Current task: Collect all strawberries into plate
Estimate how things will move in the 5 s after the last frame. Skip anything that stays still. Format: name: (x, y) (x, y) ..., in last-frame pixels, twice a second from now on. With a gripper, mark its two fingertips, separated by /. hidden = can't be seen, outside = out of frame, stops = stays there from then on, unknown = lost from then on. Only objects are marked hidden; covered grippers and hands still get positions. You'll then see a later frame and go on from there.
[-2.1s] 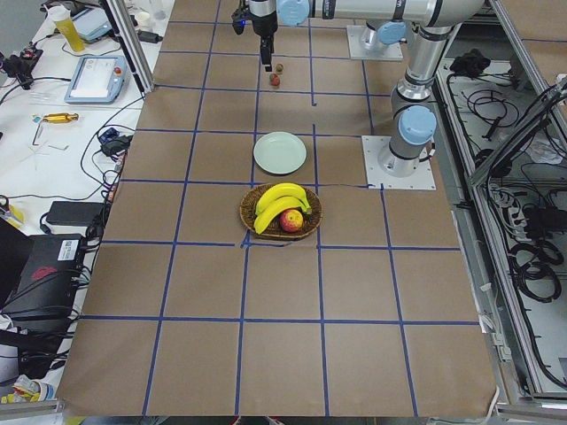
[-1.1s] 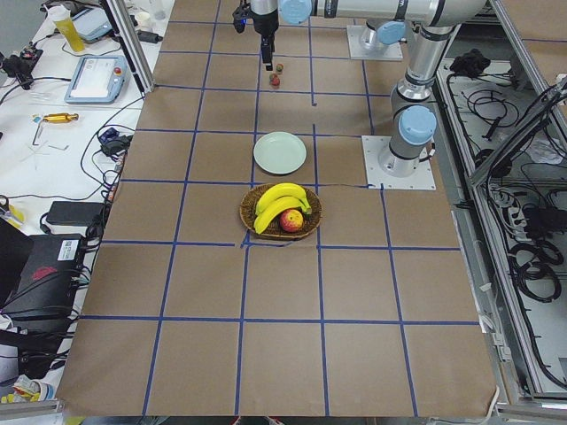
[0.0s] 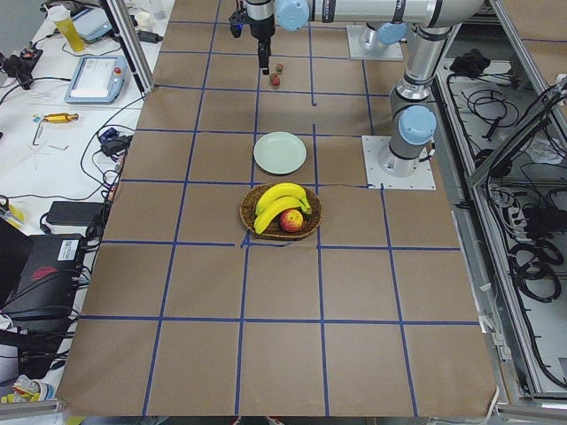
robot's left gripper: (267, 75)/(268, 57) (267, 76)/(268, 59) (265, 80)/(266, 62) (266, 84)/(267, 66) (267, 87)/(268, 69) (268, 88)/(269, 70) (269, 89)/(270, 71) (268, 89)/(269, 72) (264, 99)/(265, 81) (263, 114)/(264, 95) (263, 115)/(264, 96)
robot's right gripper: (271, 1)/outside (274, 13)/(273, 1) (272, 34)/(271, 22) (276, 55)/(275, 44) (279, 65)/(278, 55) (281, 69)/(280, 59) (281, 69)/(281, 63) (277, 64)/(277, 60) (264, 54)/(264, 49) (269, 68)/(267, 63) (273, 94)/(271, 89)

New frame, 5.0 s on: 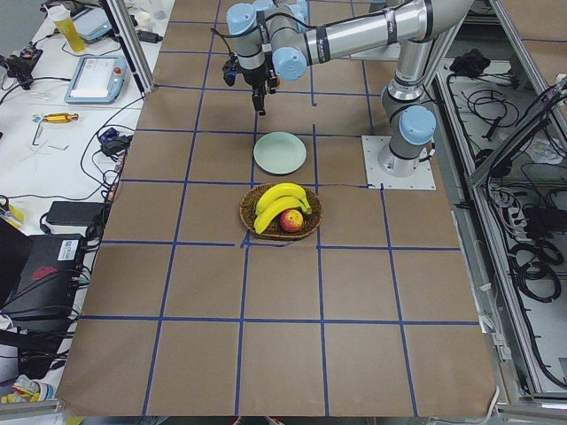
robot's right gripper: (273, 93)/(271, 88) (276, 101)/(273, 95) (274, 92)/(269, 81) (269, 73)/(260, 61) (269, 66)/(259, 56) (270, 68)/(261, 58) (269, 71)/(264, 59) (264, 75)/(263, 62) (261, 76)/(269, 63) (266, 80)/(277, 69) (266, 79)/(279, 69)

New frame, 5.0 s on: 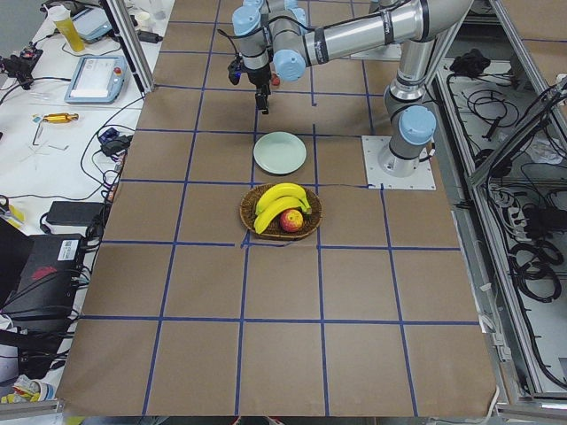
red strawberry: (273, 77) (273, 77) (273, 77) (273, 77) (273, 77) hidden hidden hidden hidden hidden (287, 98)
robot's right gripper: (266, 79)/(279, 69) (266, 79)/(278, 69) (267, 78)/(278, 69) (269, 79)/(278, 71) (271, 78)/(276, 74) (262, 65)/(267, 61) (266, 68)/(270, 64) (277, 89)/(279, 84) (281, 97)/(283, 92) (278, 96)/(283, 85) (274, 83)/(274, 69)

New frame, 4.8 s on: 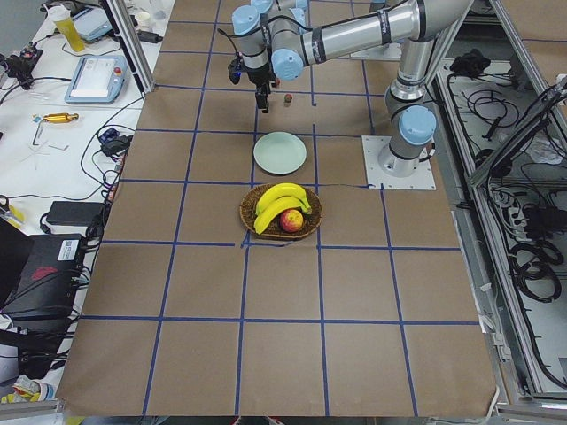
red strawberry: (276, 81) (276, 81) (276, 81) (276, 81) (276, 81) hidden hidden (276, 89) (278, 94) (281, 104) (283, 113)
robot's right gripper: (274, 86)/(277, 73) (277, 81)/(273, 67) (281, 81)/(274, 67) (280, 82)/(274, 72) (280, 83)/(276, 76) (277, 81)/(275, 76) (268, 71)/(265, 66) (277, 84)/(275, 80) (288, 105)/(285, 100) (291, 112)/(288, 108) (288, 108)/(281, 97)

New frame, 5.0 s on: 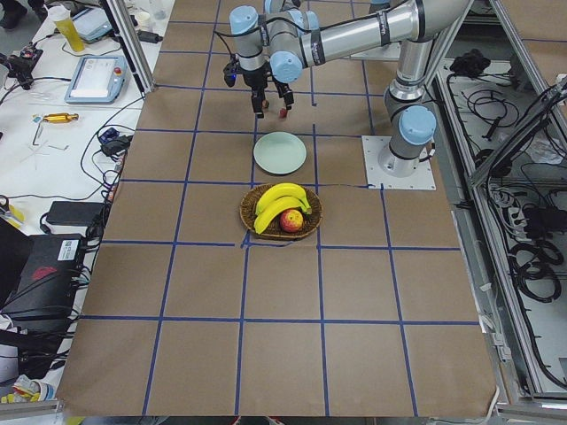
red strawberry: (283, 113) (283, 113) (283, 113) (283, 113) (283, 113) (283, 113) (282, 118) (278, 129) (275, 140) (271, 150) (265, 157)
robot's left gripper: (261, 118)/(262, 101) (263, 114)/(262, 98) (271, 103)/(268, 87) (281, 105)/(277, 89) (285, 113)/(280, 98) (286, 118)/(283, 106) (285, 117)/(284, 112) (277, 117)/(277, 112) (276, 141)/(277, 135) (274, 156)/(276, 148) (260, 142)/(262, 125)
robot's right gripper: (288, 108)/(282, 97) (278, 72)/(274, 60) (269, 31)/(266, 18) (268, 11)/outside stops

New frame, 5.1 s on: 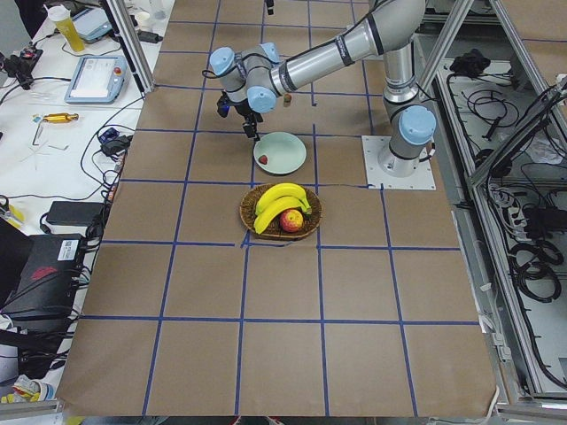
red strawberry: hidden hidden (265, 104) (265, 104) (265, 104) (261, 104) (263, 117) (268, 136) (273, 155) (273, 159) (273, 162)
robot's left gripper: (258, 137)/(260, 120) (254, 117)/(254, 99) (259, 105)/(257, 88) (265, 108)/(263, 93) (267, 107)/(266, 97) (265, 106)/(264, 100) (262, 118)/(263, 111) (269, 140)/(271, 133) (273, 151)/(277, 141) (267, 133)/(272, 117) (276, 106)/(276, 90)

